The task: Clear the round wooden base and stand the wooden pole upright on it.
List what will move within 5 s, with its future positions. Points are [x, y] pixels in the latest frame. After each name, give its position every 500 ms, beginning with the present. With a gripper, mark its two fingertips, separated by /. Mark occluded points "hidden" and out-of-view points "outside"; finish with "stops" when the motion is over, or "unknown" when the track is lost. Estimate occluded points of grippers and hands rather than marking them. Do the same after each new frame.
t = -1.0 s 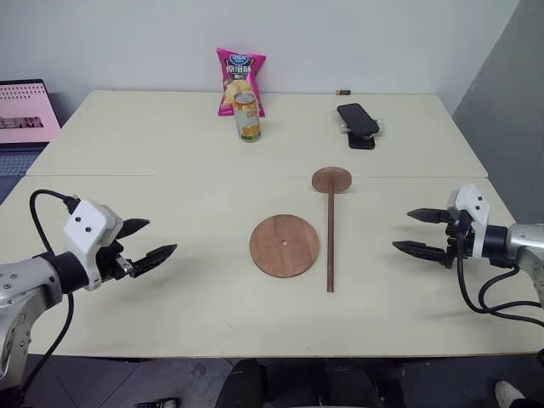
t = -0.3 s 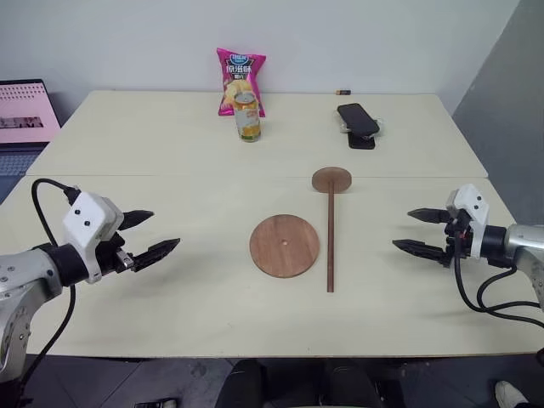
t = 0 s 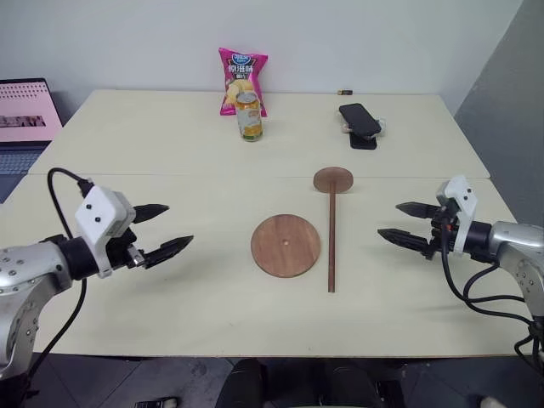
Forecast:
wooden pole with round top: [331, 209] [331, 209] [331, 209] [331, 209] [318, 177] [305, 144] [276, 129] [264, 156] [264, 167] [263, 173] [267, 173]
left gripper: [170, 207]/[194, 236] [230, 221]/[243, 258] [241, 224]/[252, 263] [243, 227]/[255, 264] [229, 232]/[243, 268] [216, 237]/[231, 272] [201, 241]/[218, 275] [215, 243]/[230, 279] [219, 248]/[234, 285] [215, 244]/[229, 279] [218, 242]/[231, 277]
right gripper: [395, 207]/[377, 230] [339, 207]/[337, 205] [326, 210]/[324, 207] [313, 209]/[309, 207] [302, 184]/[298, 185] [290, 159]/[286, 163] [263, 152]/[258, 161] [252, 170]/[247, 178] [256, 180]/[249, 187] [254, 189]/[248, 196] [258, 188]/[252, 194]

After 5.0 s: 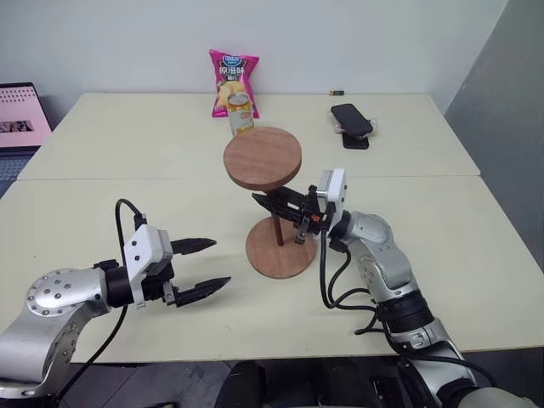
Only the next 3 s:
wooden pole with round top: [267, 173] [266, 177] [269, 178] [271, 176] [276, 171] stops
left gripper: [218, 242]/[231, 277] [220, 241]/[235, 275] [218, 247]/[234, 280] [220, 249]/[236, 280] [224, 246]/[239, 277] [224, 238]/[241, 270] [197, 241]/[213, 273]
right gripper: [258, 188]/[252, 194] [258, 192]/[252, 199] [260, 192]/[255, 199] [264, 201]/[259, 211] [275, 226]/[269, 241] [281, 212]/[264, 245] [335, 214]/[327, 252]

